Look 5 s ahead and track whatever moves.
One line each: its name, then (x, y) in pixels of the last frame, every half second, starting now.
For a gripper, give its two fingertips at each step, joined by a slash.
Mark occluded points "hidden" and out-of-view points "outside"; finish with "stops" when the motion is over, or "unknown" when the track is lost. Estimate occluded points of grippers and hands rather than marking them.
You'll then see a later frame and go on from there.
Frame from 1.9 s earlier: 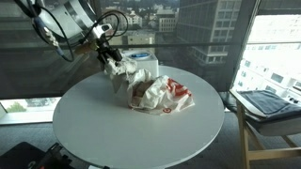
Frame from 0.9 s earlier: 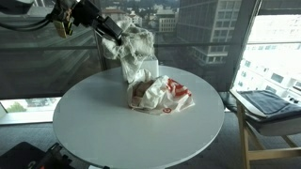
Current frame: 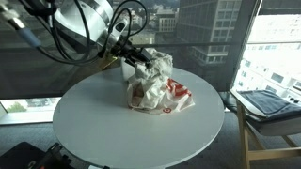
white cloth towel: (152, 71) (152, 76) (147, 80) (150, 85) (150, 87) (150, 87) (149, 88) (145, 85) stops
gripper: (151, 67)/(148, 68) (149, 77)/(147, 77) (142, 78)/(139, 79) (149, 85)/(147, 85) (147, 86)/(144, 87) (148, 90)/(146, 90) (147, 89)/(138, 88) (138, 71)/(126, 73) (129, 70)/(116, 72) (135, 78)/(124, 83) (144, 82)/(133, 87)

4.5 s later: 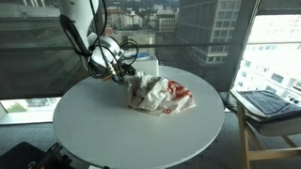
white cloth towel: (145, 84) (145, 84) (146, 84) (146, 85) (147, 88) (147, 91) stops
red plush radish with green leaves: hidden hidden hidden hidden (131, 96) (129, 98) (127, 98) (127, 97) (123, 91) (119, 83) (127, 65)
gripper: (135, 78)/(124, 83) (144, 82)/(134, 88) (141, 84)/(135, 86) (136, 83)/(133, 84) (131, 88)/(129, 88) (131, 95)/(124, 96) (124, 92)/(110, 93) (126, 98)/(114, 98) (120, 100)/(115, 100) (114, 84)/(111, 85) (120, 66)/(117, 66)

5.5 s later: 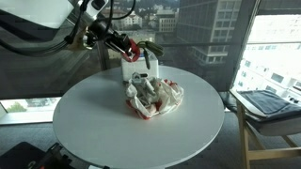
red plush radish with green leaves: (142, 52) (148, 74) (151, 82) (152, 87) stops
gripper: (133, 55)/(130, 55) (140, 76)/(137, 75) (148, 86)/(145, 85) (146, 94)/(143, 93) (142, 88)/(134, 86) (137, 64)/(126, 63) (131, 76)/(120, 75) (130, 85)/(118, 85) (130, 81)/(117, 86) (137, 79)/(127, 87) (134, 78)/(126, 86)

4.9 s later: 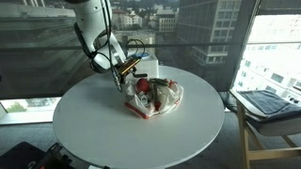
gripper: (135, 77)/(126, 86) (133, 80)/(124, 87) (132, 85)/(126, 89) (128, 81)/(125, 84) (134, 69)/(130, 71) (151, 77)/(147, 80) (152, 87)/(148, 88) (149, 82)/(144, 83) (150, 83)/(139, 85) (144, 74)/(130, 76) (134, 83)/(120, 84)

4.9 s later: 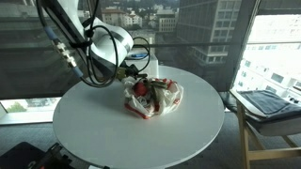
gripper: (136, 79)/(121, 80) (132, 91)/(118, 91) (125, 93)/(120, 93) (125, 91)/(125, 90) (124, 82)/(122, 81) (127, 75)/(124, 73) (130, 84)/(119, 79) (130, 90)/(118, 84) (129, 93)/(121, 89) (126, 92)/(124, 91) (128, 85)/(127, 84)

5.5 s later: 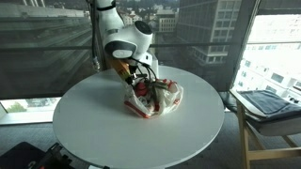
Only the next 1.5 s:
red plush radish with green leaves: (149, 89) (147, 88) (145, 88) (143, 87)
gripper: (127, 79)/(126, 78) (125, 68)/(123, 66) (127, 69)/(124, 67) (131, 76)/(121, 70)

